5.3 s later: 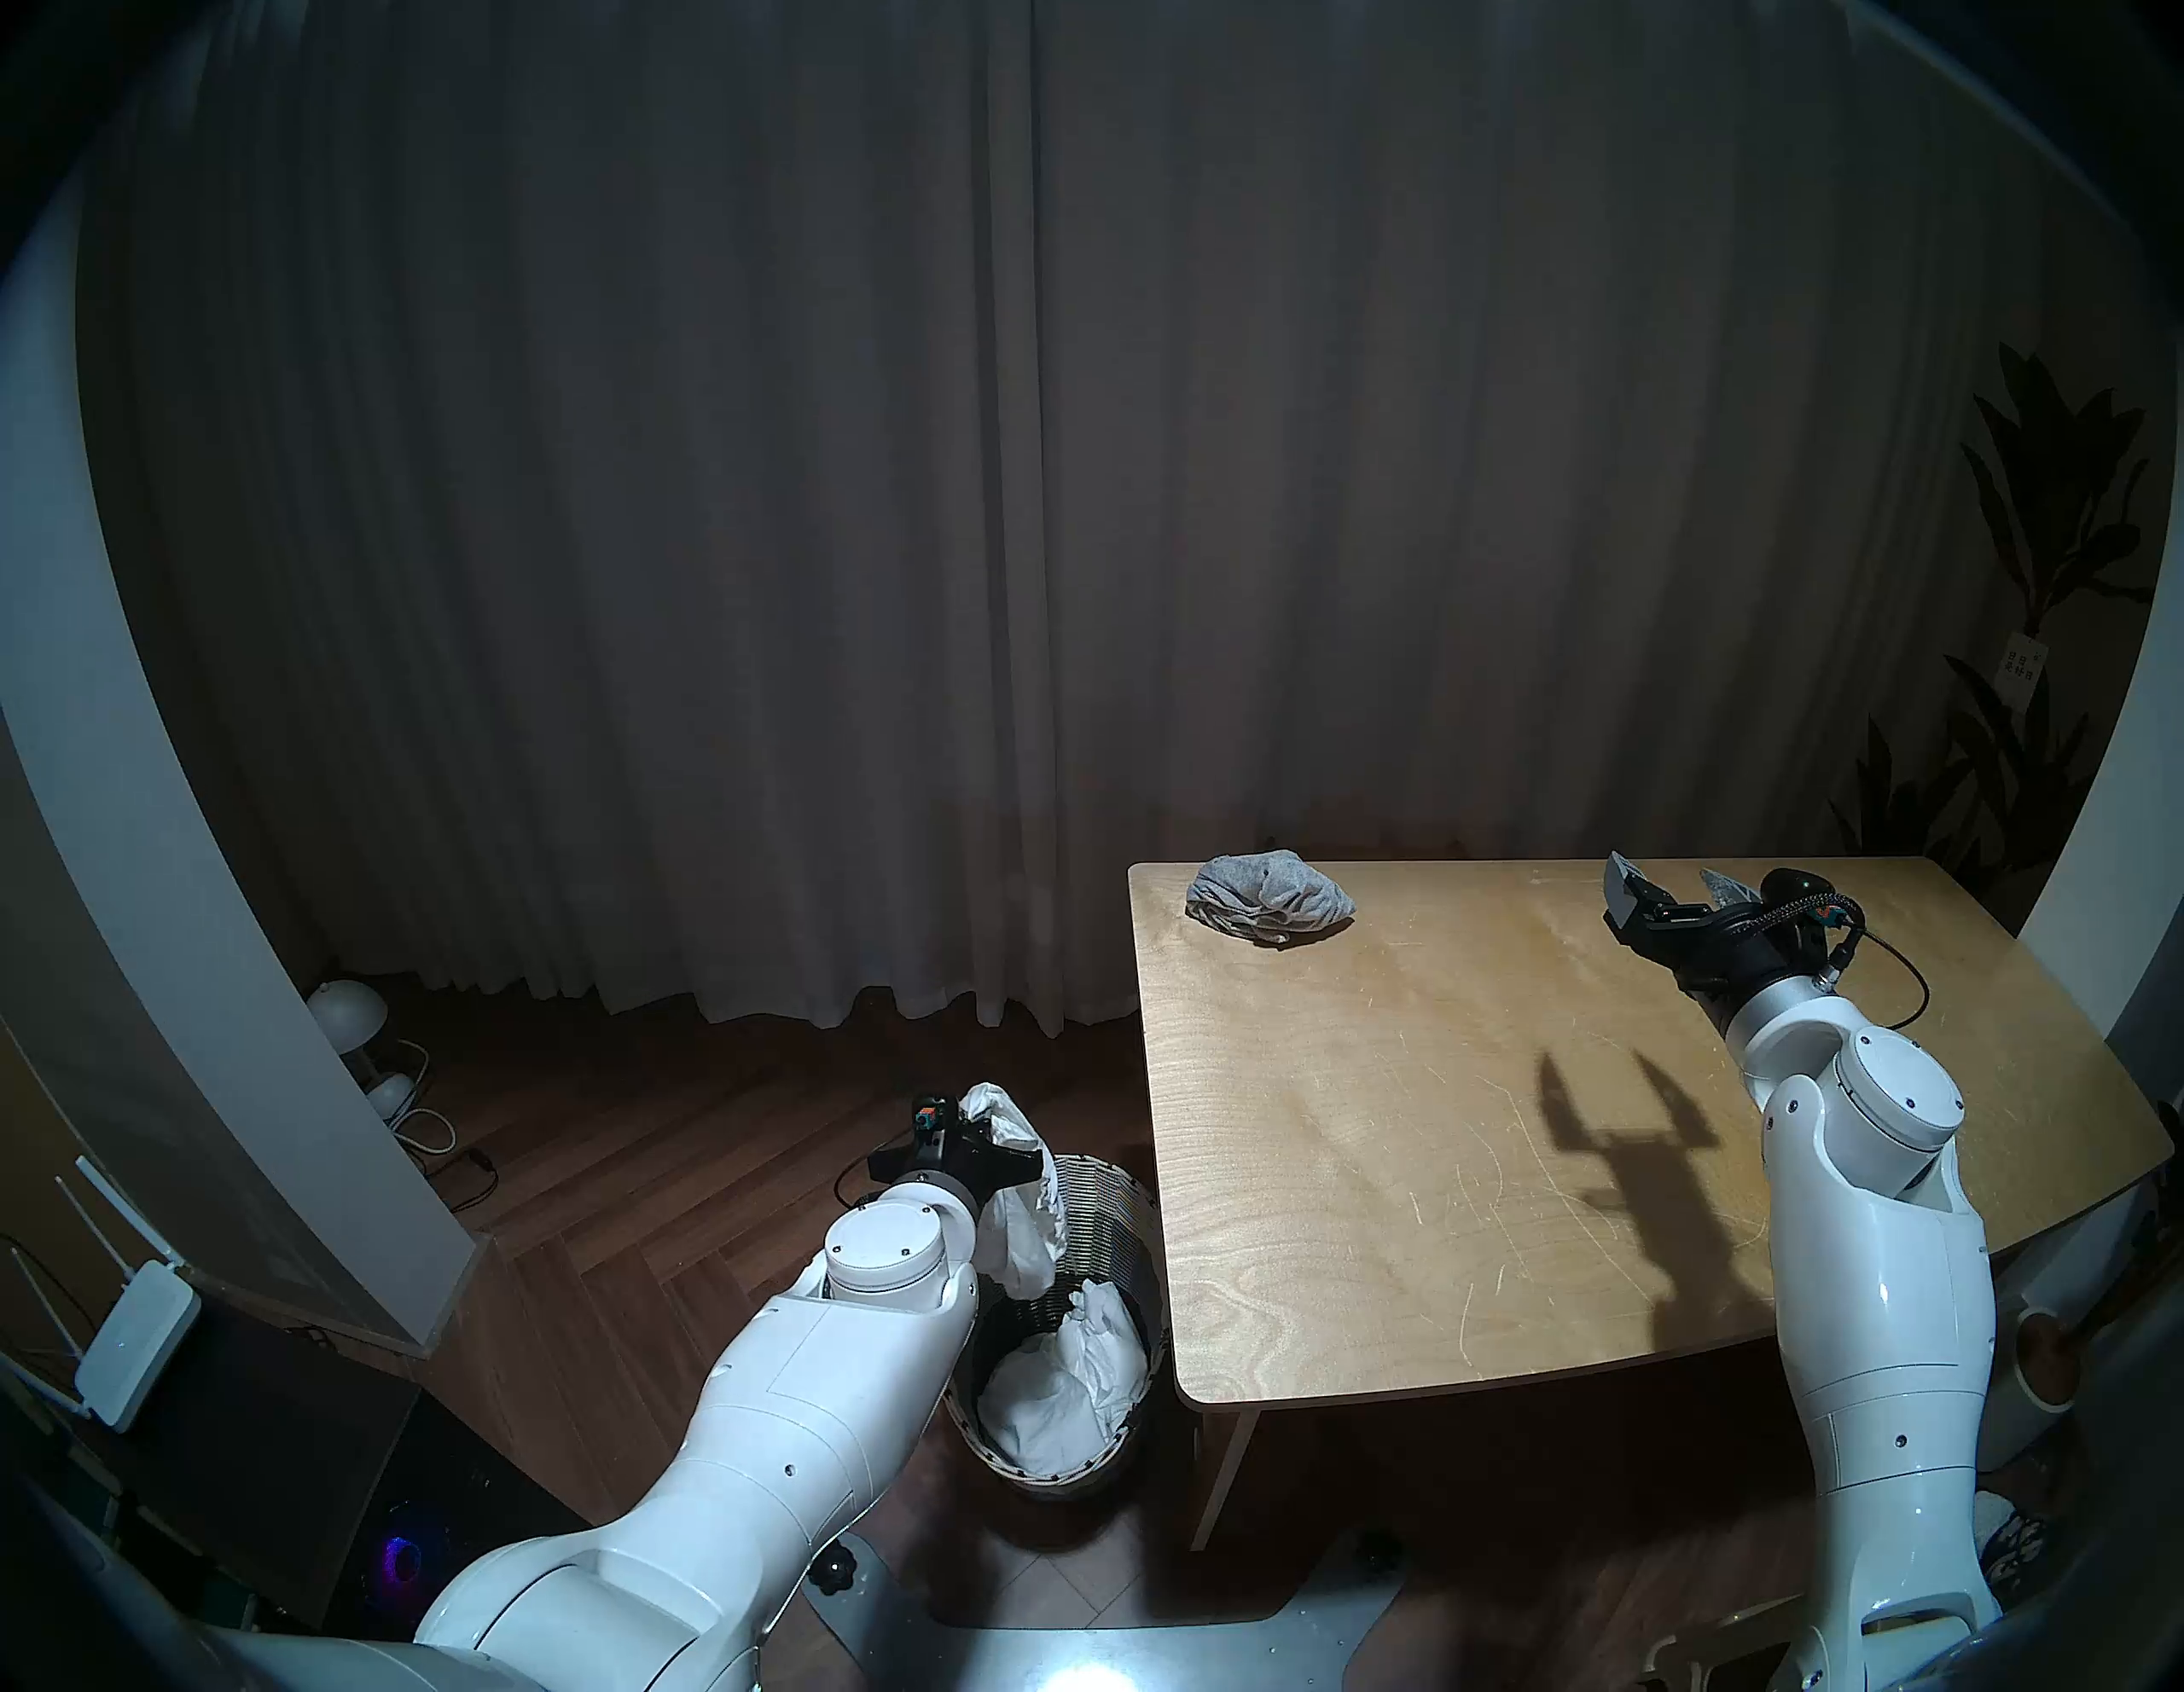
crumpled white garment: (1007, 1194) (1041, 1187) (1052, 1260) (1064, 1332) (1067, 1362) stops
robot's left gripper: (982, 1109)/(984, 1109) (1016, 1106)/(1018, 1106) (1018, 1100)/(1020, 1100) (991, 1103)/(1003, 1103) (925, 1053)/(1005, 1047) (790, 999)/(875, 984) (690, 1029)/(779, 1008) (652, 1031)/(744, 1007) (623, 1020)/(719, 993) (610, 1009)/(711, 980) (594, 1015)/(701, 984)
robot's right gripper: (1699, 871)/(1615, 855) (1699, 871)/(1615, 855) (1699, 871)/(1615, 855) (1699, 871)/(1615, 855) (1697, 870)/(1613, 855) (1545, 812)/(1460, 813) (1420, 826)/(1337, 833) (1391, 835)/(1307, 840) (1370, 850)/(1289, 859) (1357, 861)/(1277, 874) (1333, 810)/(1253, 825)

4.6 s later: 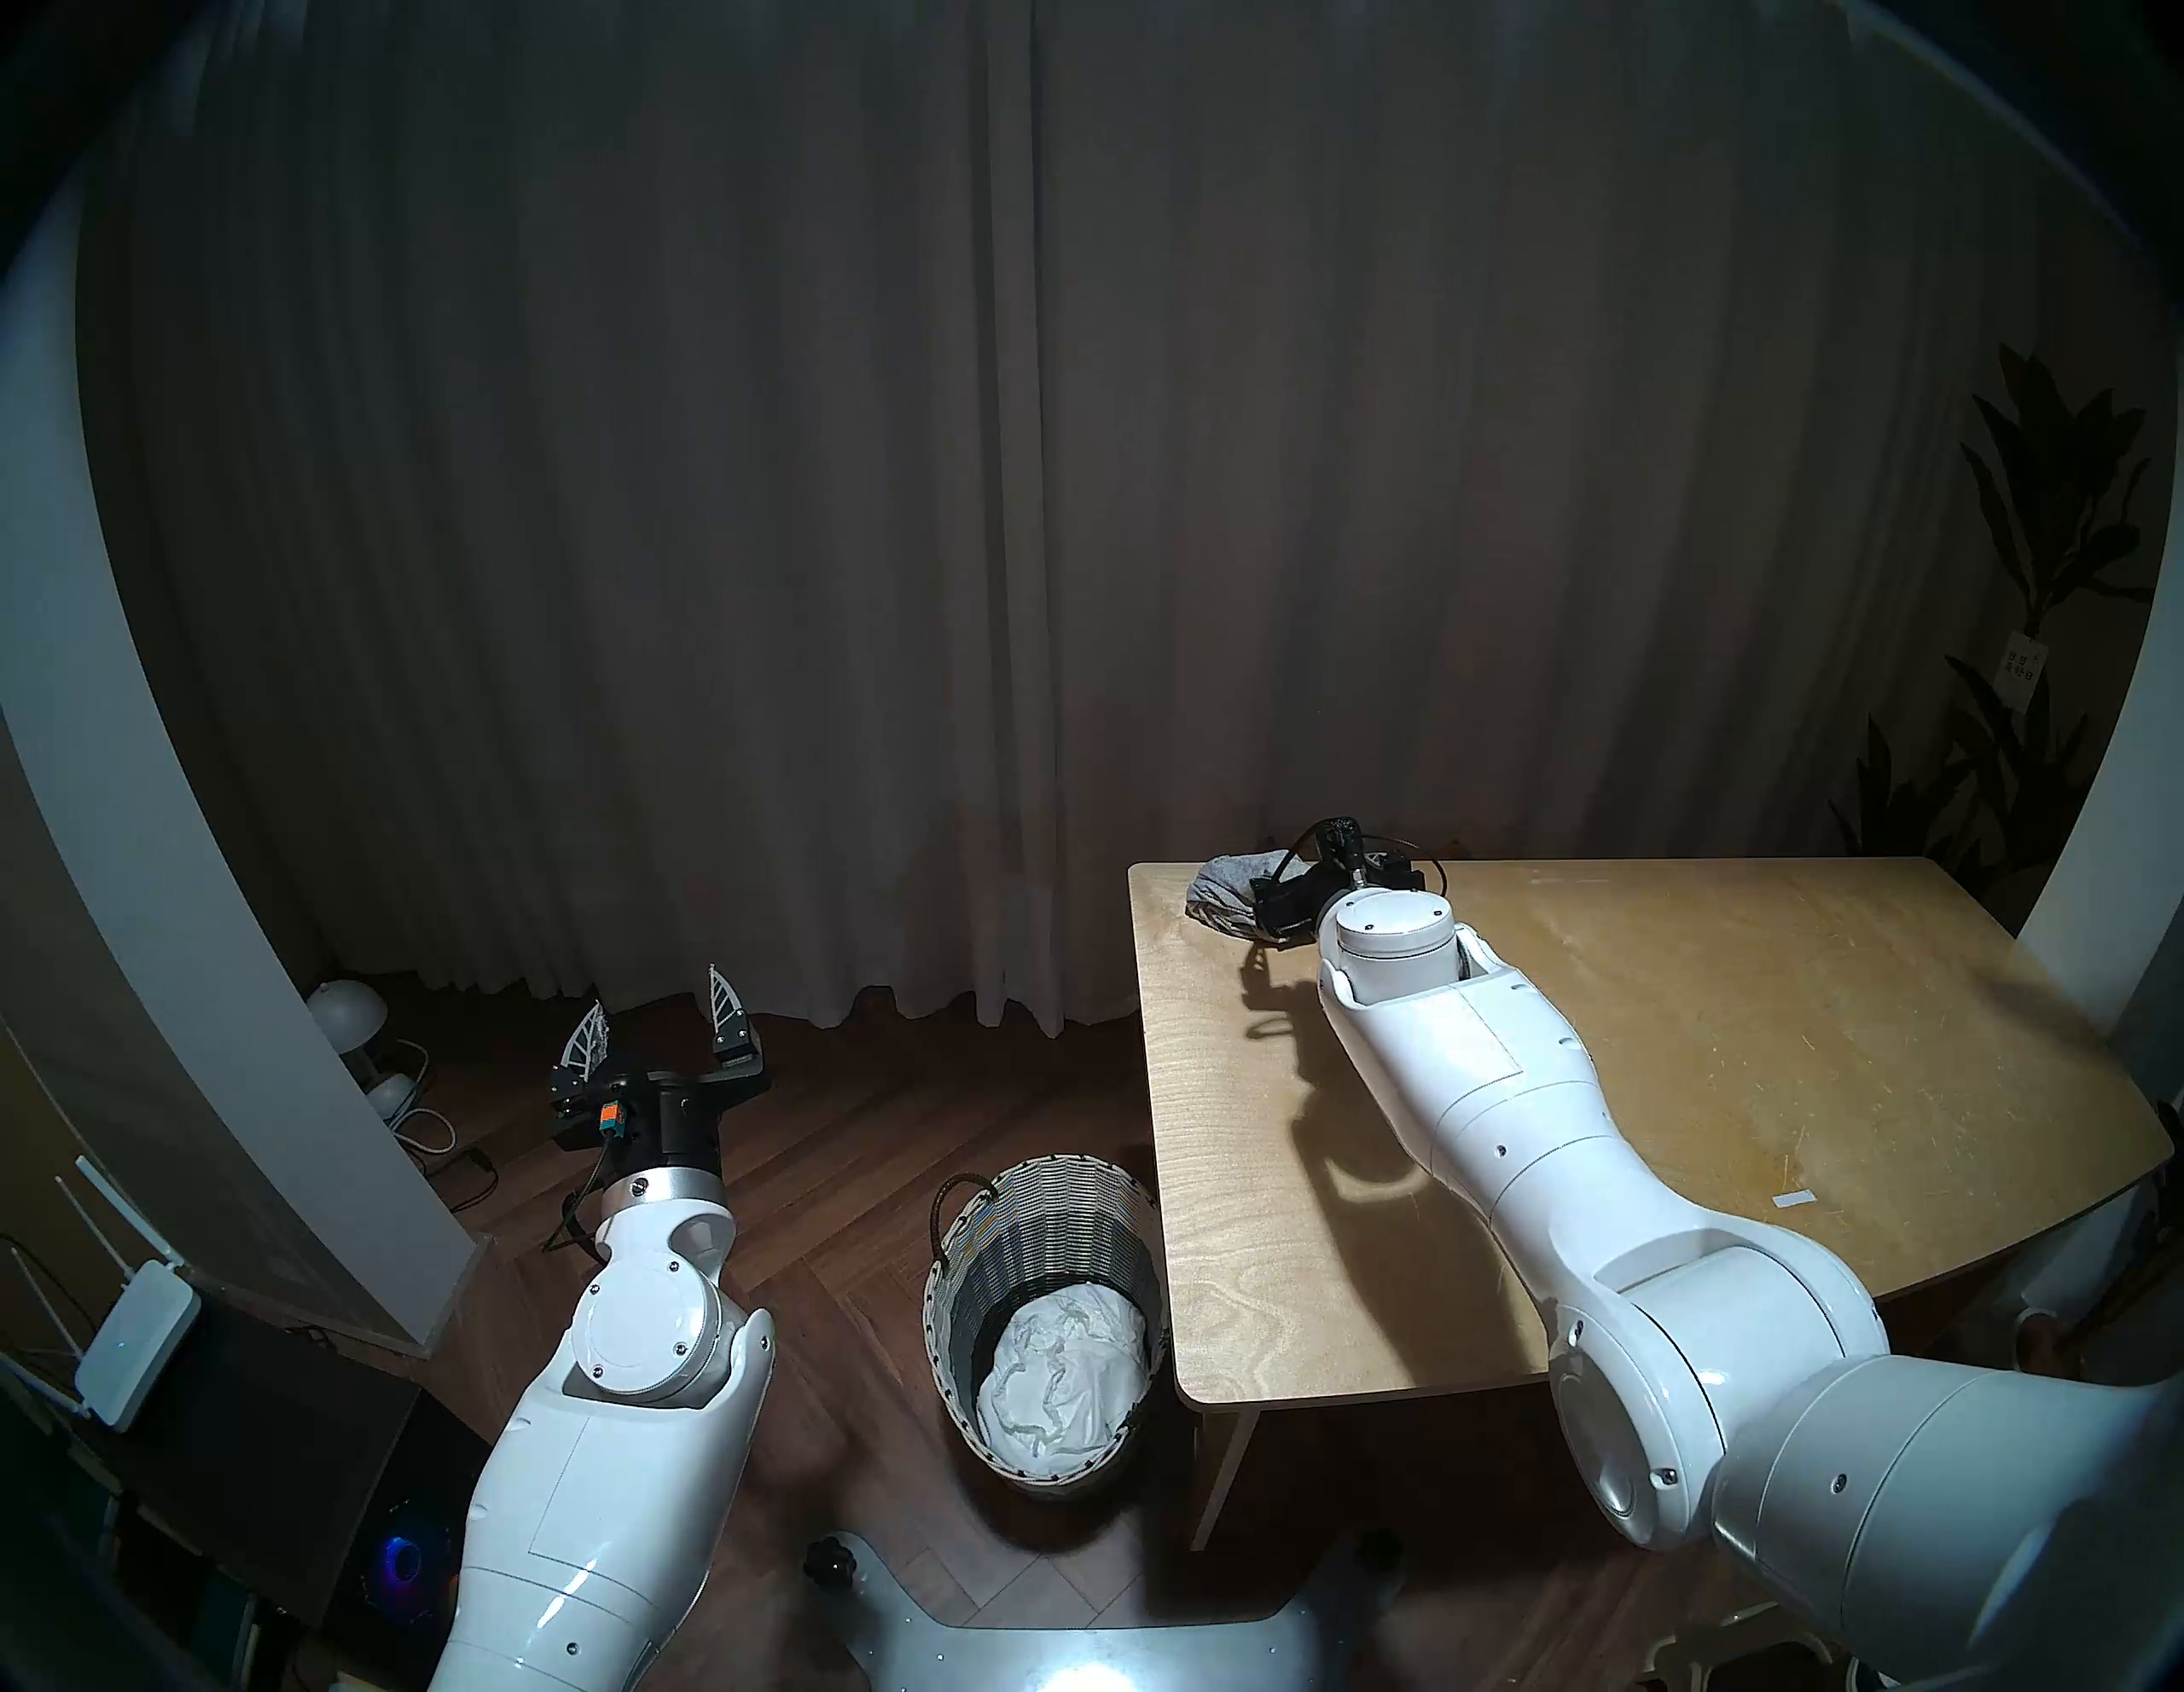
gray garment: (1270, 897) (1270, 897) (1268, 882) (1265, 857) (1263, 832) (1209, 717) (1113, 682) (1023, 846) (970, 1008) (944, 1147) (901, 1214)
robot's left gripper: (608, 1006)/(710, 977) (592, 1022)/(700, 990) (567, 1048)/(679, 1013) (539, 1058)/(653, 1022) (547, 1053)/(663, 1018) (569, 1068)/(685, 1036) (503, 1120)/(619, 1087) (442, 1138)/(560, 1105) (418, 1147)/(538, 1114) (406, 1144)/(527, 1110) (396, 1137)/(519, 1105)
robot's right gripper: (1350, 857)/(1271, 872) (1333, 819)/(1255, 834) (1338, 868)/(1263, 888) (1305, 886)/(1302, 887) (1238, 742)/(1235, 743) (1203, 562)/(1200, 562) (1146, 523)/(1143, 523) (1045, 691)/(1042, 692) (953, 885)/(951, 887) (912, 1048)/(909, 1050) (934, 1091)/(931, 1093)

